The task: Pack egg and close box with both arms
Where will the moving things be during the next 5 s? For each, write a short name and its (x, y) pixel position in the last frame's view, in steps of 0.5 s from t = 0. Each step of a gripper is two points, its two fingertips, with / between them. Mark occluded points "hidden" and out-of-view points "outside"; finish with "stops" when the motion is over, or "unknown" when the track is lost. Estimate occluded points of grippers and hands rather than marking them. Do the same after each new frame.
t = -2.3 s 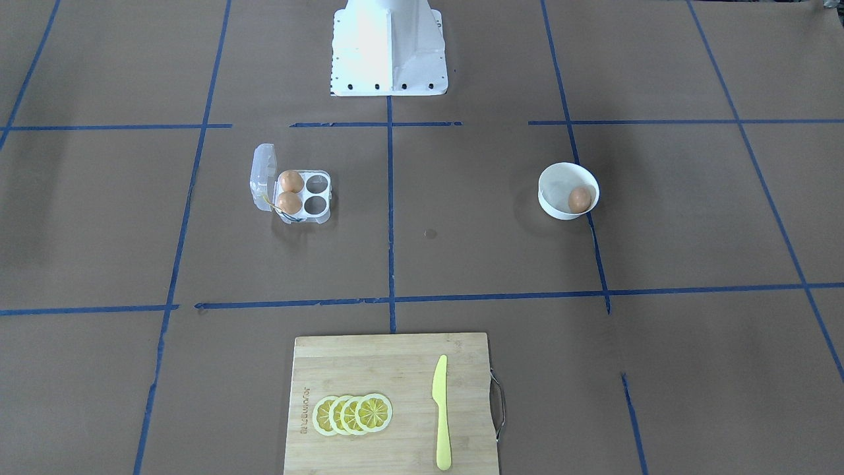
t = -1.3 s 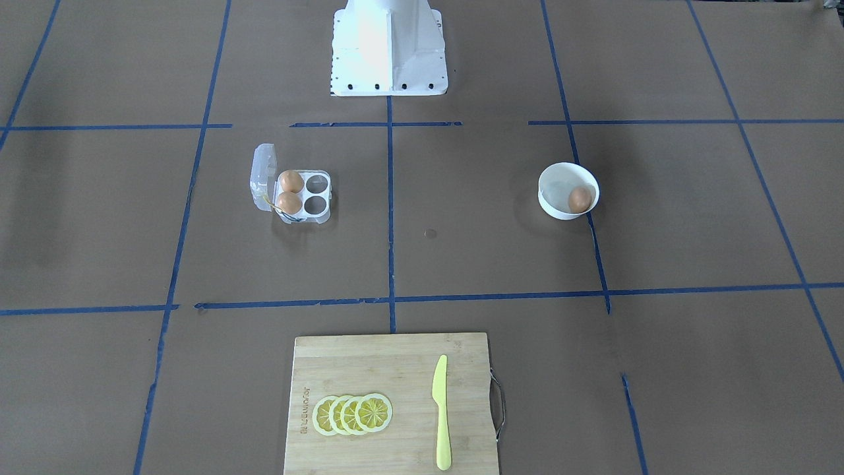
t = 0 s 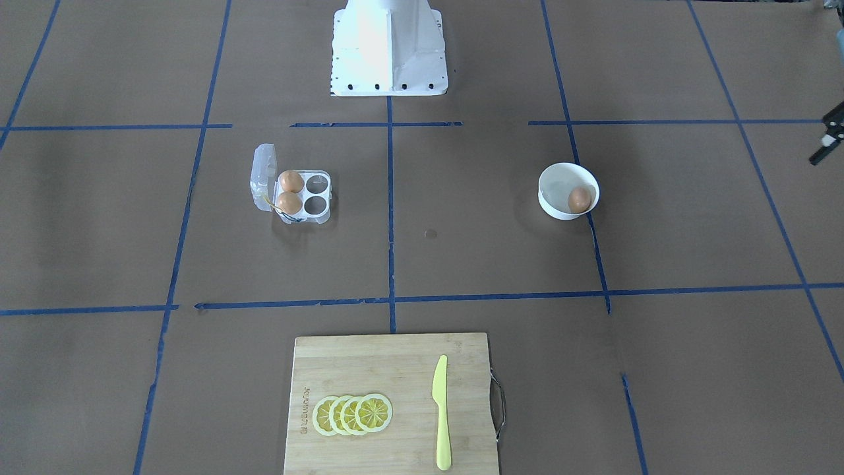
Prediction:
robot's left gripper: outside/(813, 165) (689, 188)/(644, 154) (615, 191)/(571, 175) (583, 191)/(556, 186) (587, 195)/(559, 190) (589, 197)/(562, 193) (590, 201)/(563, 196) (588, 201)/(560, 197) (584, 204)/(557, 199) stops

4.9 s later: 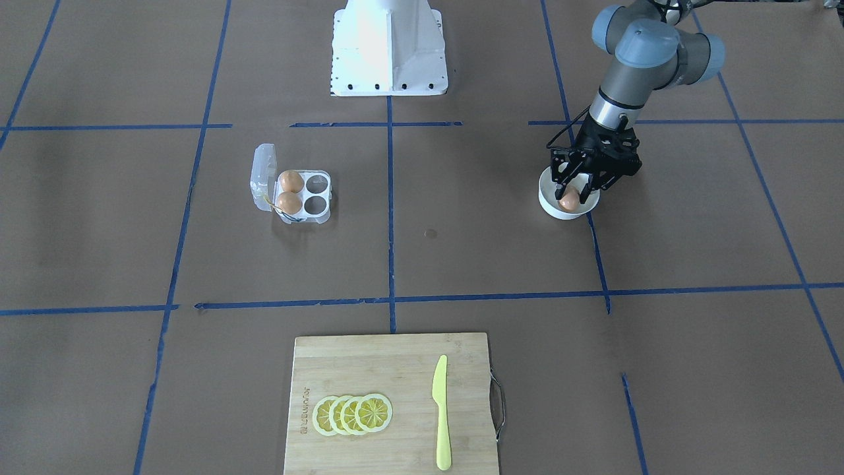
brown egg: (570, 199) (551, 189) (530, 178) (437, 163) (362, 153) (332, 156) (322, 166) (313, 175) stops
robot's left gripper: (580, 202)/(559, 198) (583, 186)/(562, 179) (543, 185)/(523, 173) (447, 183)/(427, 165) (372, 156)/(356, 134) (339, 168)/(326, 148) (330, 185)/(318, 166) (319, 185)/(308, 166) stops

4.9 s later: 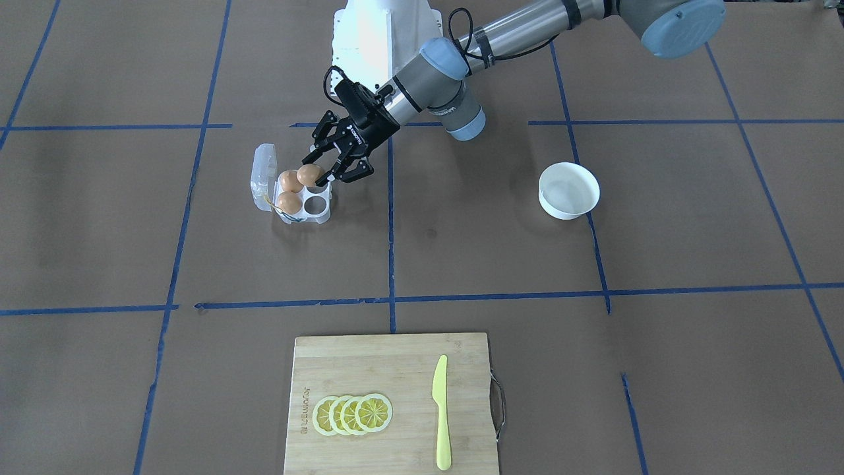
robot's left gripper: (317, 184)/(305, 165) (326, 188)/(304, 152) (319, 184)/(296, 147) (369, 196)/(339, 159) (585, 238)/(531, 208) (830, 253)/(759, 230) outside outside outside stops
robot's right gripper: outside outside outside outside outside outside outside outside (142, 191)/(93, 200) (258, 185)/(215, 192) (294, 170)/(253, 183)

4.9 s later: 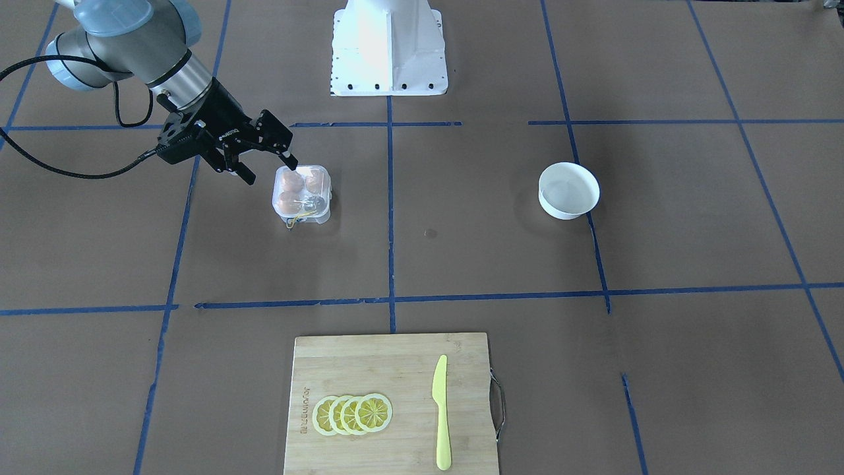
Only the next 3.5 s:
robot's right gripper: (295, 169)/(255, 182) (249, 198)/(200, 202) (99, 210)/(38, 219) outside outside outside outside outside

